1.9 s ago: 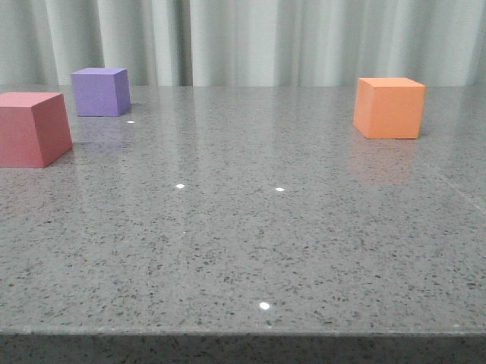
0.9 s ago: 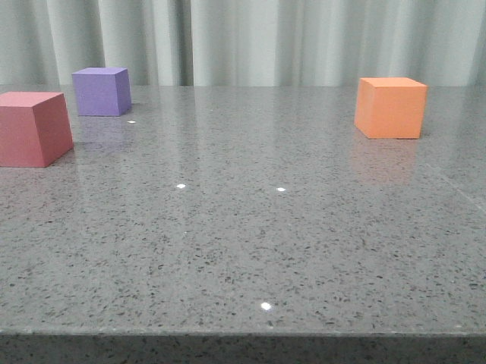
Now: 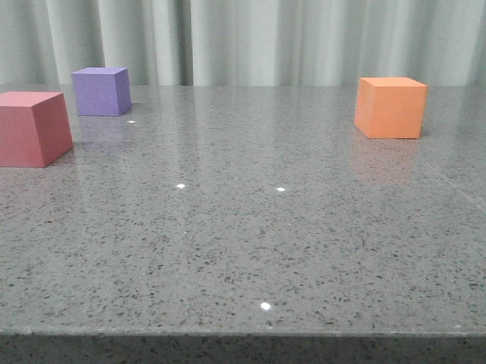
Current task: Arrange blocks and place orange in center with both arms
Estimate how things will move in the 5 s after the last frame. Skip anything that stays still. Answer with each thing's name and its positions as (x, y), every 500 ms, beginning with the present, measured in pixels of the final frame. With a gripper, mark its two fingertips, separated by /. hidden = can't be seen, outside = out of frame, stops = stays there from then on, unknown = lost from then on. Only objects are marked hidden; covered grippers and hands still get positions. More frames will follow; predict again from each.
orange block: (390, 107) (390, 107) (390, 107) (390, 107) (333, 104) (276, 101) (231, 100) (230, 106) stops
right gripper: outside outside (376, 38)/(456, 46) (355, 95)/(427, 96) (301, 95)/(366, 98) (246, 96)/(305, 100) (203, 98)/(257, 103) (208, 87)/(265, 90) (221, 43)/(285, 45) (316, 9)/(386, 7) outside

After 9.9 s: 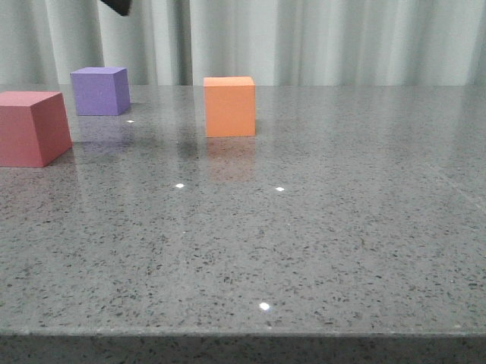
orange block: (229, 107) (229, 107) (229, 107) (201, 70) (166, 24) (111, 37) (51, 64) (63, 98) (67, 105) stops
left gripper: (125, 15)/(205, 0) (155, 52)/(232, 44) (185, 89)/(260, 89) (165, 60)/(234, 65) (133, 14)/(196, 24) (76, 29)/(140, 40) (14, 59)/(80, 69) (29, 93)/(90, 103) (29, 91)/(98, 96) outside outside

